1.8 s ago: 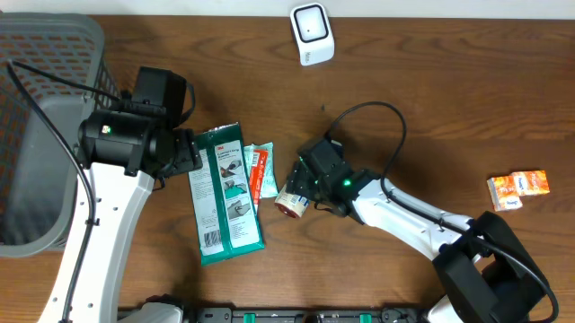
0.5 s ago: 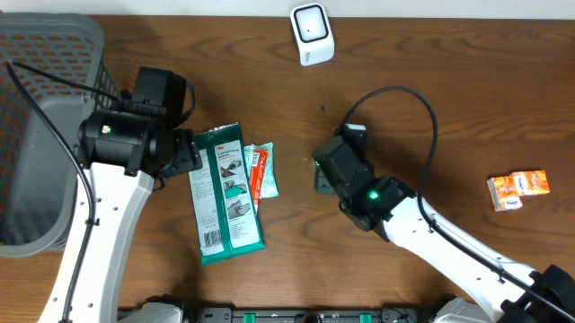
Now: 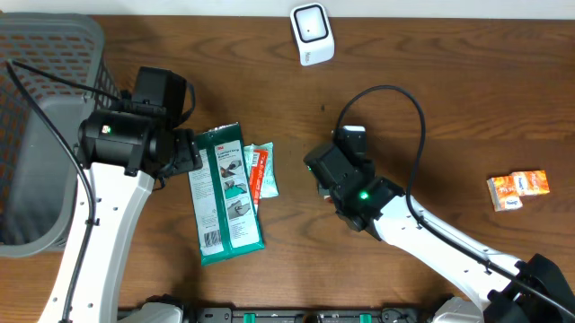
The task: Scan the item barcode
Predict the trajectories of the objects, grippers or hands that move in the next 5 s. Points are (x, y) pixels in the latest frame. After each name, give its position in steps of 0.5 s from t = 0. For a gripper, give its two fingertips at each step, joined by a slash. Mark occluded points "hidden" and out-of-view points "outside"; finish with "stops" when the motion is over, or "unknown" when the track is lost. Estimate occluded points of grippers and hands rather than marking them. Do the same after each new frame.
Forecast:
small jar with green lid: (334, 181) (334, 181) (336, 189) (335, 198) (332, 210) (341, 215) (344, 219) (347, 218) (347, 218) (345, 217) (343, 213)
right gripper: (319, 185)/(351, 185) (341, 152)/(381, 160) (336, 160)/(375, 166) (335, 167)/(371, 170) (324, 170)/(367, 175) (312, 186)/(357, 190) (310, 198)/(354, 198) (313, 204)/(355, 196) (319, 214)/(356, 195) (327, 225)/(357, 201) (333, 227)/(356, 201)

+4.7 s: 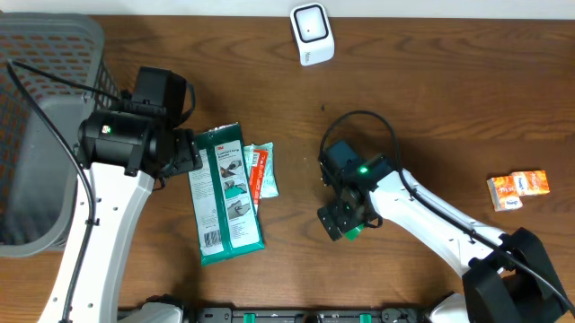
small jar with green lid: (344, 217) (342, 211) (340, 204) (339, 202) (339, 200) (339, 199) hidden hidden hidden hidden (334, 178)
right gripper: (332, 230)/(358, 203) (334, 226)/(356, 199) (336, 222)/(354, 195) (330, 217)/(355, 196) (323, 212)/(357, 197) (317, 207)/(358, 197) (319, 202)/(357, 193) (320, 198)/(356, 189) (321, 194)/(355, 186) (320, 193)/(352, 185) (320, 191)/(349, 184)

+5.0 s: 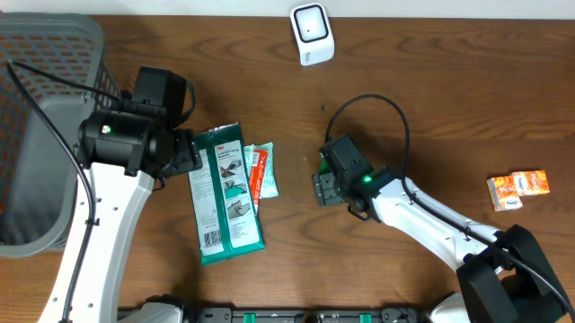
small jar with green lid: (334, 178) (349, 169) (364, 161) (369, 156) (351, 167) (340, 134) (334, 134) (331, 152) (332, 152) (331, 152) (326, 154)
right gripper: (320, 191)/(349, 184) (334, 181)/(365, 174) (348, 170)/(381, 164) (353, 156)/(388, 151) (337, 168)/(371, 163) (325, 137)/(358, 131) (315, 138)/(352, 131) (311, 147)/(353, 139) (317, 123)/(361, 116) (317, 137)/(360, 153) (314, 135)/(349, 157)

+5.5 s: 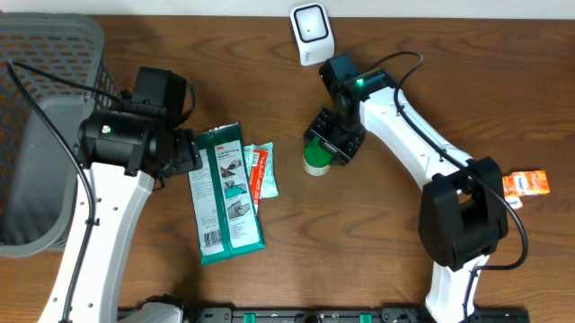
right gripper: (306, 139)/(341, 163) (304, 142)/(350, 154) (320, 151)/(330, 139) (325, 161)/(308, 138) (320, 167)/(302, 143) (318, 166)/(298, 145) (318, 170)/(301, 147) (309, 165)/(319, 149) (300, 158)/(337, 150) (314, 161)/(319, 145) (324, 163)/(306, 142)

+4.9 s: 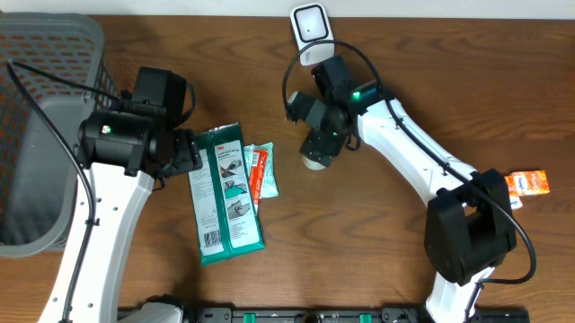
small jar with green lid: (315, 151) (315, 152) (315, 154) (316, 155) (319, 155) (313, 152) (304, 155) stops
right gripper: (324, 163)/(305, 142) (324, 164)/(310, 140) (324, 164)/(314, 139) (325, 164)/(317, 139) (325, 161)/(316, 144) (303, 143)/(338, 151) (293, 136)/(338, 153) (309, 146)/(324, 127) (306, 167)/(293, 143) (307, 172)/(291, 149) (312, 175)/(294, 152)

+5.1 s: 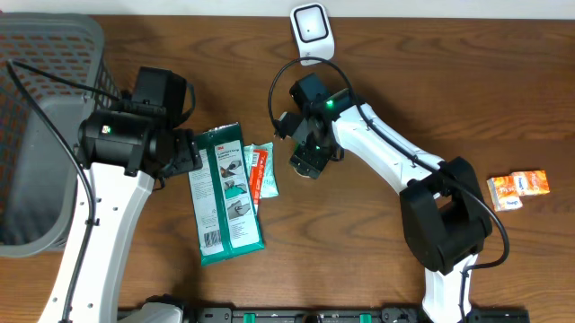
small jar with green lid: (305, 158) (307, 160) (305, 108) hidden hidden hidden hidden (330, 11) (391, 86) (452, 161) (460, 165)
right gripper: (313, 175)/(295, 153) (315, 173)/(296, 152) (319, 136)/(299, 104) (316, 93)/(309, 67) (313, 50)/(319, 30) (312, 25)/(328, 8) (316, 28)/(334, 11) (320, 31)/(340, 14) (380, 93)/(404, 90) (440, 154)/(468, 166) (444, 157)/(476, 169)

